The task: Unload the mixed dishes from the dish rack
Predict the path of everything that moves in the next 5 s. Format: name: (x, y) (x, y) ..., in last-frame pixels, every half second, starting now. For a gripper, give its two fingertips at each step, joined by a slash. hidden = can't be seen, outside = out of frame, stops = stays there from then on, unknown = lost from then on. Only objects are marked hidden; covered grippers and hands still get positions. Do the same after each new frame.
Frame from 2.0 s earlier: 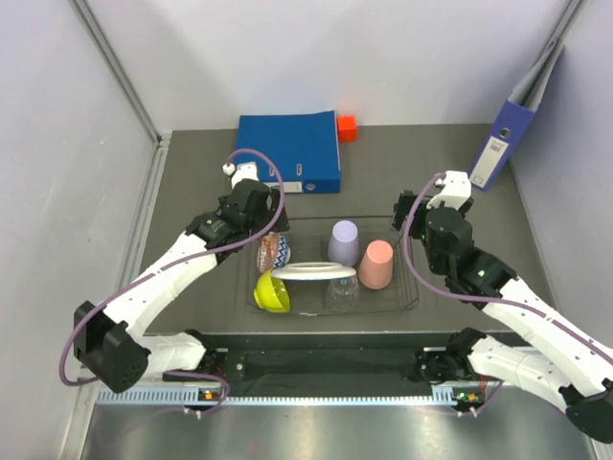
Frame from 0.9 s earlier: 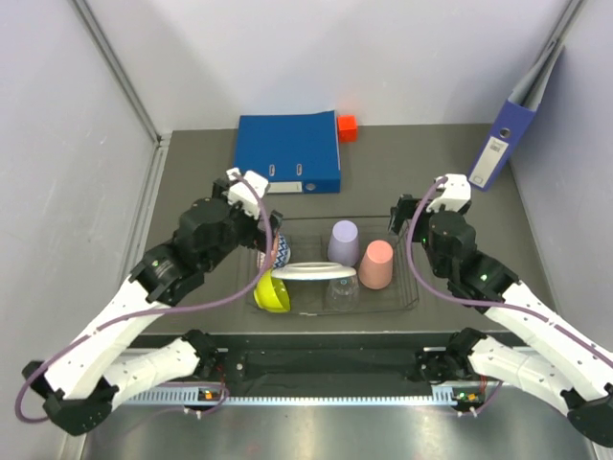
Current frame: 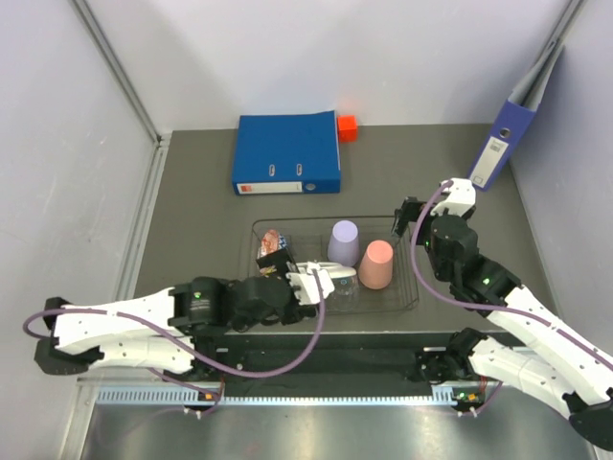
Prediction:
white watermelon-pattern plate: (314, 271) (314, 271) (314, 271) (315, 270) (315, 269) (315, 268) (314, 259) (318, 239) (318, 185) (332, 157) (363, 162)
robot's left gripper: (288, 258)/(305, 294) (280, 250)/(296, 278) (290, 258)/(302, 281) (299, 269)/(302, 276) (298, 267)/(298, 268) (298, 264)/(298, 265) (296, 256)/(296, 257) (293, 241)/(293, 242) (297, 202)/(298, 203) (311, 170)/(312, 170) (330, 170)/(331, 169)
robot's right gripper: (399, 209)/(436, 213) (397, 210)/(434, 213) (395, 210)/(432, 214) (392, 212)/(429, 215) (392, 212)/(429, 215) (392, 212)/(429, 215) (391, 213)/(428, 216) (391, 212)/(427, 215) (416, 182)/(451, 193) (405, 176)/(440, 182) (400, 170)/(434, 177)

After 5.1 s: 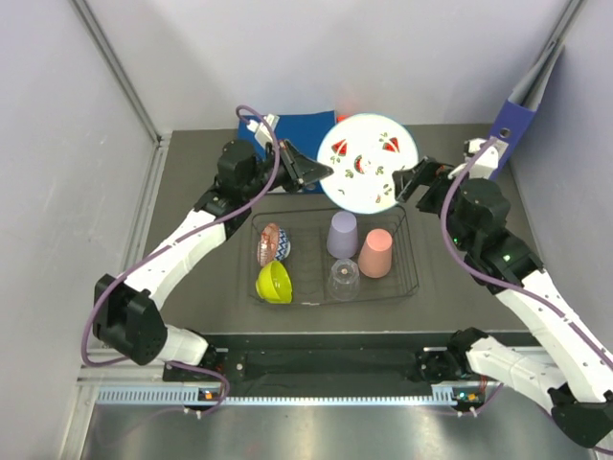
white watermelon-pattern plate: (368, 163) (370, 169) (366, 166) (372, 178) (411, 166) (415, 156) (408, 152) (400, 161) (396, 173) stops
robot's left gripper: (331, 170)/(332, 169) (332, 175)/(333, 174) (331, 173)/(331, 172) (322, 177)/(335, 165) (269, 168)/(286, 152) (273, 199)/(291, 183) (274, 199)/(293, 185) (274, 201)/(293, 187) (275, 208)/(294, 194) (274, 210)/(293, 197) (259, 210)/(282, 195)
robot's right gripper: (397, 172)/(430, 178) (398, 167)/(406, 168) (389, 167)/(394, 168) (391, 173)/(392, 174) (440, 168)/(441, 170) (435, 161)/(436, 163) (424, 157)/(425, 158) (414, 167)/(415, 168) (406, 174)/(417, 188) (414, 179)/(429, 197) (390, 164)/(413, 182)

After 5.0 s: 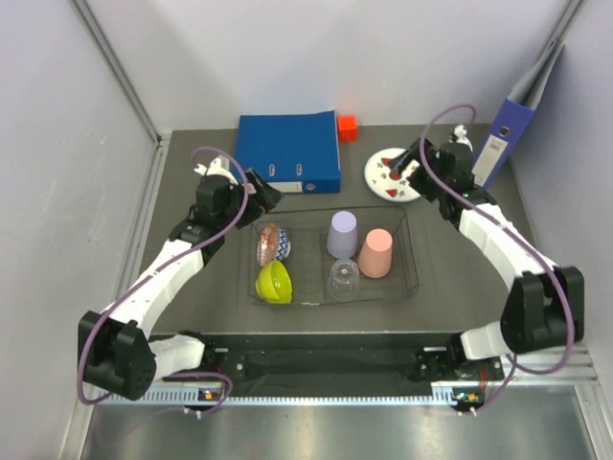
pink cup: (375, 254) (375, 254) (375, 254) (375, 254) (374, 250) (365, 236) (349, 217) (333, 197) (316, 194) (259, 187) (200, 179)
robot's left gripper: (259, 210)/(282, 195) (256, 214)/(280, 200) (259, 219)/(283, 205) (260, 225)/(284, 212) (261, 227)/(284, 214) (260, 222)/(283, 210) (285, 188)/(293, 180) (297, 188)/(297, 184) (307, 192)/(307, 192) (284, 171)/(285, 171) (201, 166)/(202, 166)
robot's right gripper: (390, 164)/(413, 182) (378, 189)/(413, 193) (373, 237)/(409, 235) (363, 243)/(397, 239) (369, 241)/(390, 238) (378, 213)/(400, 211) (387, 181)/(399, 183) (362, 175)/(364, 177) (340, 183)/(343, 184) (359, 167)/(381, 172) (385, 185)/(418, 195)

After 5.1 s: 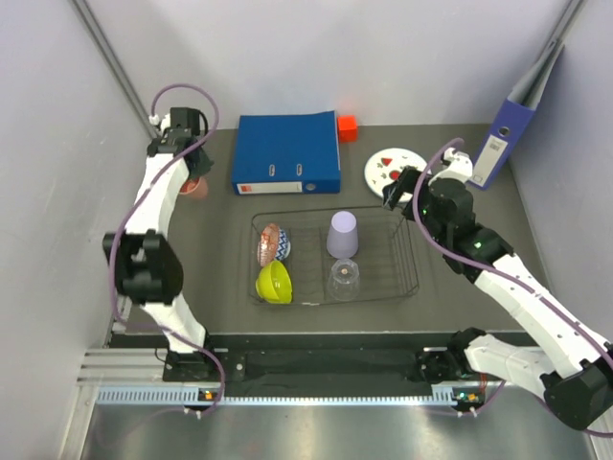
pink cup: (192, 178) (203, 198) stops
lavender cup: (343, 235) (343, 235) (343, 235) (343, 235) (342, 235) (341, 236) (345, 222) (372, 181) (352, 196) (346, 194) (338, 194)
robot's left gripper: (200, 174)/(202, 173) (216, 194)/(217, 194) (212, 193)/(219, 189) (209, 156)/(240, 140) (248, 197)/(282, 189) (242, 197)/(275, 188) (243, 197)/(276, 189) (252, 189)/(282, 179) (295, 179)/(303, 175) (317, 186)/(320, 184) (326, 194)/(326, 194)
robot's right gripper: (386, 188)/(419, 197) (387, 200)/(420, 208) (383, 205)/(416, 212) (353, 216)/(387, 213) (328, 225)/(361, 215) (326, 228)/(354, 219) (336, 214)/(357, 208) (393, 175)/(409, 176) (378, 188)/(376, 188) (372, 187)/(369, 186) (362, 184)/(359, 184)

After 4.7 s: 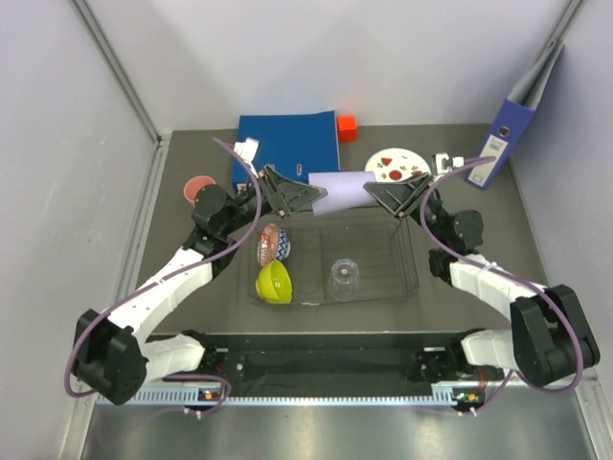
lavender cup: (342, 193) (335, 195) hidden hidden (194, 169) (198, 181) (201, 192) stops
clear drinking glass: (344, 280) (344, 280) (344, 280) (344, 280) (344, 280) (344, 280) (344, 280) (344, 280) (344, 280) (344, 280) (350, 259)
robot's left gripper: (323, 191)/(326, 190) (324, 195)/(324, 195) (250, 147)/(250, 147) (204, 155)/(204, 155) (196, 167)/(196, 167) (209, 174)/(209, 174) (187, 163)/(219, 149) (253, 178)/(288, 171) (261, 212)/(293, 203) (262, 215)/(294, 207) (263, 218)/(293, 210)
robot's right gripper: (365, 183)/(363, 183) (361, 186)/(360, 186) (382, 175)/(407, 181) (383, 192)/(411, 199) (380, 197)/(408, 203) (380, 199)/(408, 205) (379, 201)/(407, 207) (355, 224)/(387, 220) (336, 273)/(367, 257) (332, 282)/(361, 266) (341, 275)/(358, 267)

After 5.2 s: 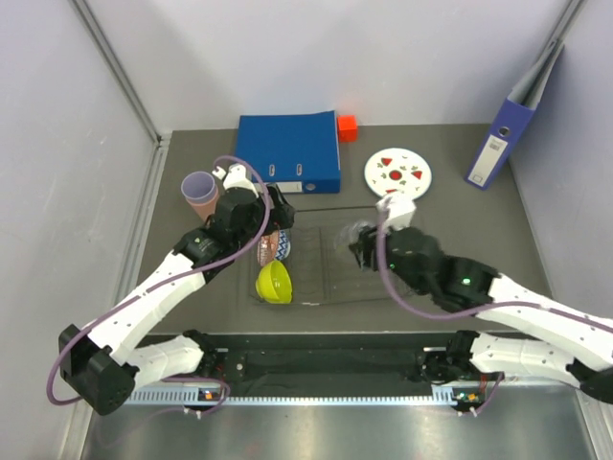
clear drinking glass: (355, 241) (369, 214) (359, 203) (351, 206) (340, 210) (334, 208) hidden (177, 230) (177, 241) (181, 239) (181, 239)
robot's left gripper: (263, 218)/(293, 210) (299, 211)/(313, 207) (323, 213)/(329, 211) (332, 210)/(335, 209) (338, 212)/(338, 211) (317, 188)/(319, 187) (205, 197)/(207, 196) (189, 228)/(190, 227) (186, 231)/(187, 230) (187, 230)/(191, 228) (167, 224)/(190, 207)
robot's right gripper: (355, 243)/(375, 235) (378, 214)/(388, 216) (375, 202)/(375, 203) (363, 208)/(364, 208) (356, 212)/(357, 212) (364, 200)/(382, 203) (378, 213)/(404, 217) (375, 221)/(401, 225) stops

